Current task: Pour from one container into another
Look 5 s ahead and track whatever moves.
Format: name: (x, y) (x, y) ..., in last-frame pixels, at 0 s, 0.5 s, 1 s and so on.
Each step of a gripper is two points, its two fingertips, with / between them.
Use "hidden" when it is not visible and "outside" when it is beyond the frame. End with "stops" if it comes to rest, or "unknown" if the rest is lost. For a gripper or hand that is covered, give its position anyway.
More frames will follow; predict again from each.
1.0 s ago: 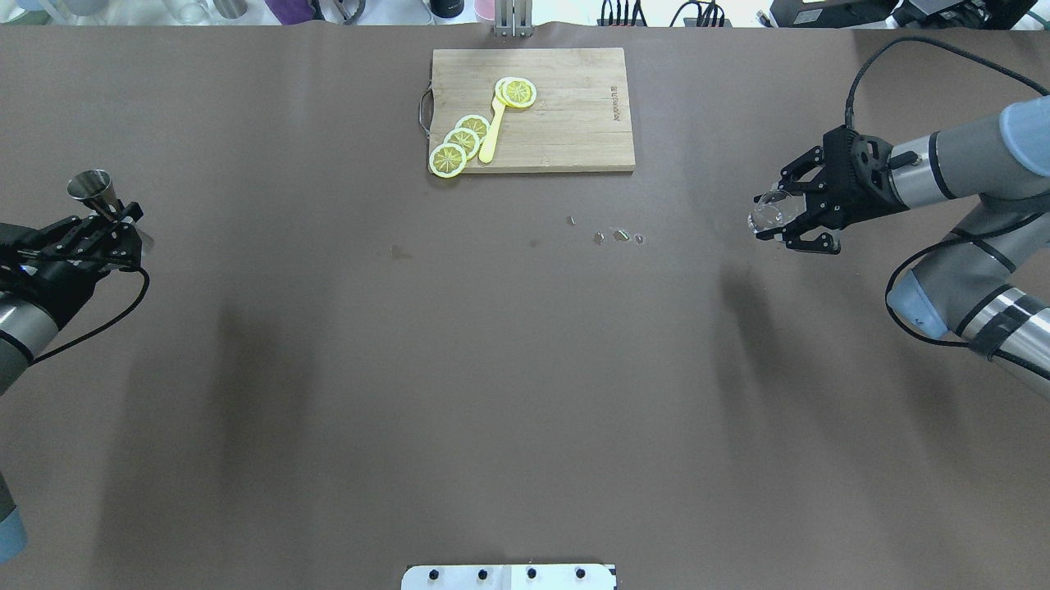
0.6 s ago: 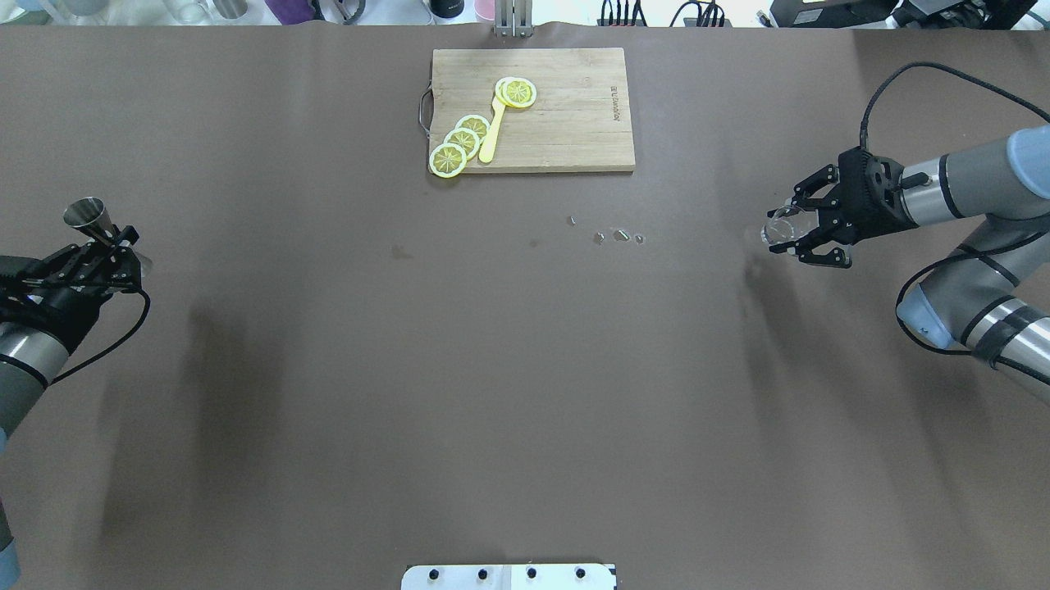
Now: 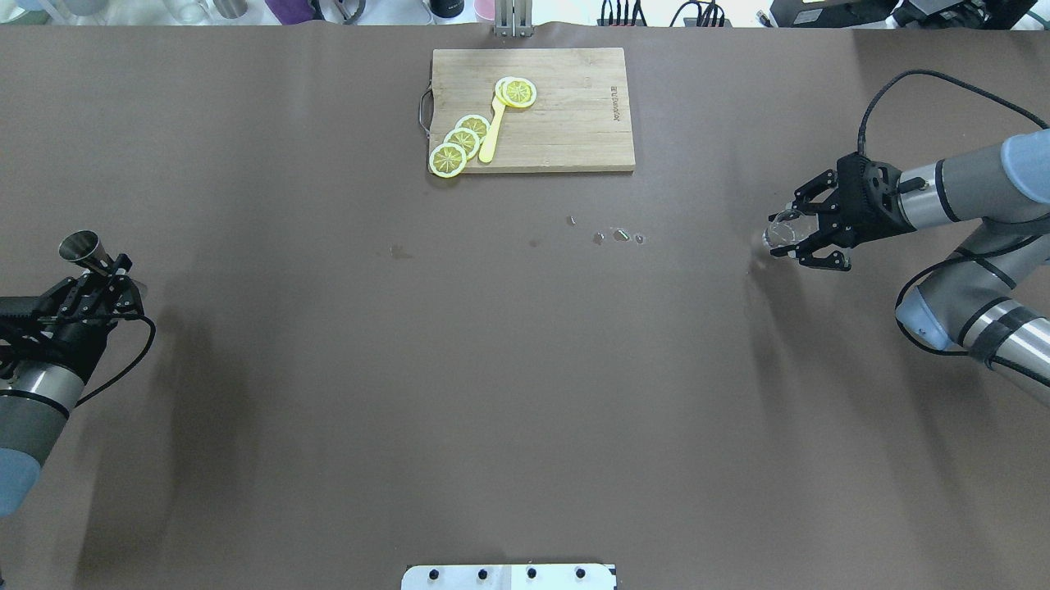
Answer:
steel jigger: (105, 267) (109, 281) (119, 291) (124, 299) stops
robot's left gripper: (114, 256)/(128, 256) (122, 268)/(136, 267) (128, 275)/(142, 274) (130, 280)/(146, 279) (112, 286)/(162, 284) (101, 302)/(164, 301) (90, 316)/(154, 317) (107, 340)/(172, 345) (140, 369)/(205, 378) (169, 364)/(239, 377) (215, 333)/(282, 341)
robot's right gripper: (774, 252)/(772, 223) (781, 259)/(778, 230) (783, 266)/(780, 237) (782, 268)/(780, 240) (781, 274)/(778, 238) (781, 278)/(775, 224) (756, 260)/(753, 206) (717, 211)/(727, 160) (754, 134)/(783, 93) (840, 126)/(882, 97) (928, 157)/(984, 140)

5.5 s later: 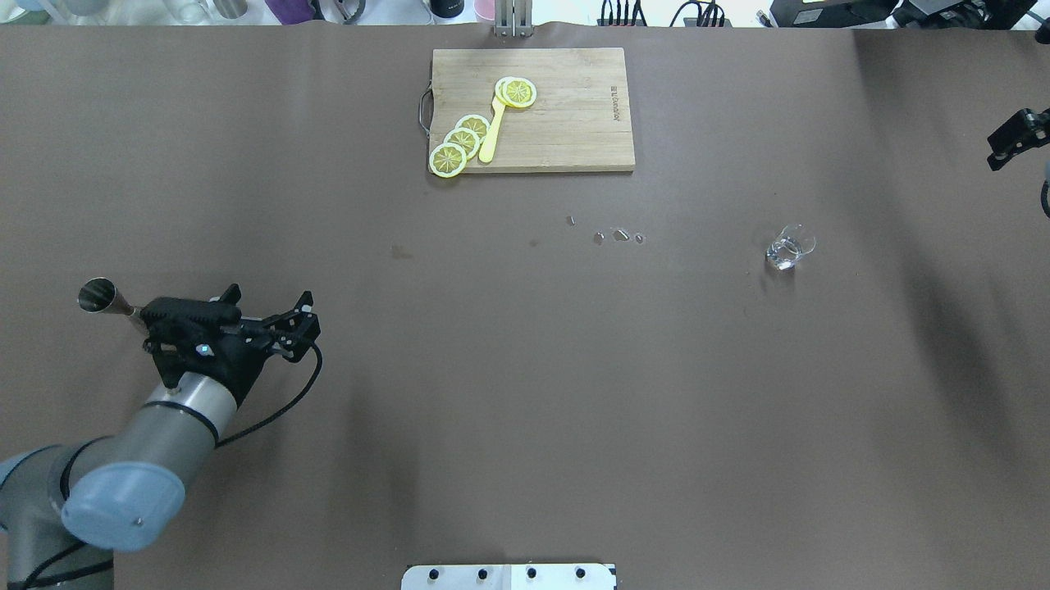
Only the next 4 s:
robot's left gripper: (245, 263)/(311, 273) (226, 183)/(290, 198) (145, 133)/(207, 153) (18, 149)/(84, 154) outside outside outside outside outside
robot's right gripper: (1015, 173)/outside outside outside stops

